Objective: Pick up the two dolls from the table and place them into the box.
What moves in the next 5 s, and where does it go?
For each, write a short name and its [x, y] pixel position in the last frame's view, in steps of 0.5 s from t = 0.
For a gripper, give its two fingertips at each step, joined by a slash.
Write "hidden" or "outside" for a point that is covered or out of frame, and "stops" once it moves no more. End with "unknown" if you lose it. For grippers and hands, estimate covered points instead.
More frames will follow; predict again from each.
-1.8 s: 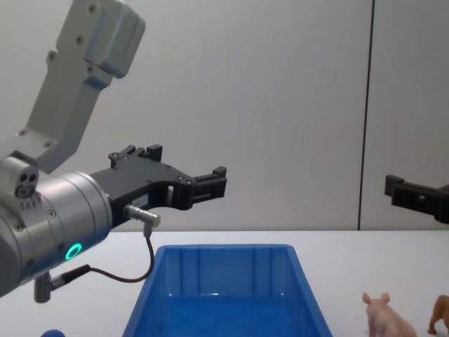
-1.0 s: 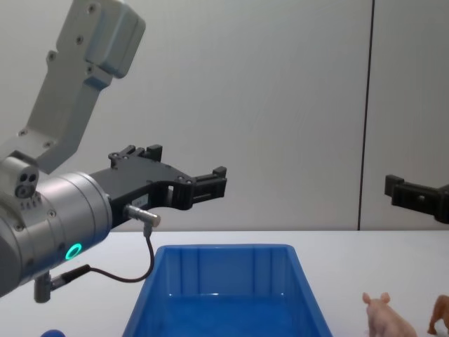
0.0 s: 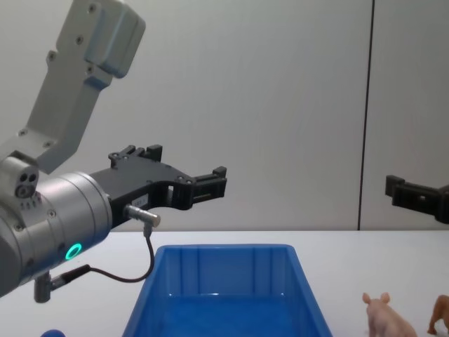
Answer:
brown toy lion: [448, 320] [448, 320] [448, 320] [448, 320] [448, 320] [448, 319] [445, 295] [416, 251] [352, 222] [276, 268] [214, 336]
robot's right gripper: [386, 185]/[448, 172] [398, 210]/outside [414, 248]/outside [432, 288]/outside [446, 320]/outside outside outside [420, 255]/[446, 248] [352, 223]/[375, 217] [285, 224]/[307, 218] [259, 239]/[303, 228]

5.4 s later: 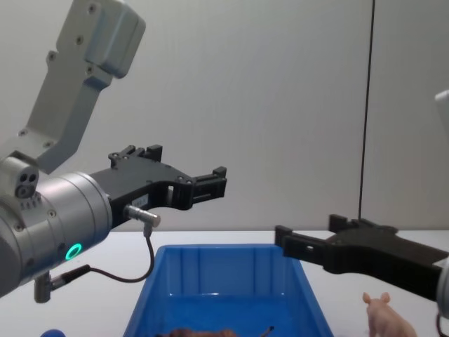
pink toy pig: [389, 323] [389, 323] [389, 323] [389, 323] [389, 323] [391, 313] [378, 273] [334, 270] [275, 300] [240, 318] [240, 318]
robot's right gripper: [277, 238]/[328, 225] [327, 248]/[385, 234] [363, 283]/[426, 270] [372, 322]/[436, 311] outside/[417, 331] [383, 329]/[407, 326] [375, 284]/[399, 280] [327, 240]/[349, 237] [261, 229]/[288, 225] [242, 227]/[292, 221] [280, 216]/[335, 210]

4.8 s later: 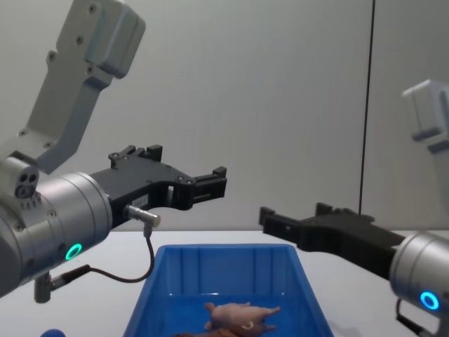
robot's left gripper: [154, 161]/[215, 181] [154, 161]/[215, 181] [154, 161]/[215, 181] [154, 161]/[215, 181] [148, 171]/[207, 189] [117, 197]/[174, 213] [73, 225]/[131, 241] [39, 263]/[99, 277] [29, 298]/[89, 311] [34, 333]/outside outside
robot's right gripper: [263, 219]/[316, 212] [311, 215]/[369, 209] [343, 217]/[403, 212] [351, 217]/[413, 213] [354, 217]/[415, 213] stops

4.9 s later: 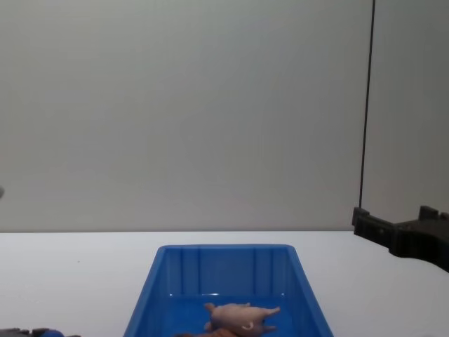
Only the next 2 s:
rounded blue toy: [53, 336] [57, 320] [83, 296] [142, 259] [201, 223]
robot's left gripper: outside [52, 335]/outside [72, 277]/[83, 279] [131, 221]/[140, 224] [201, 196]/[218, 203]

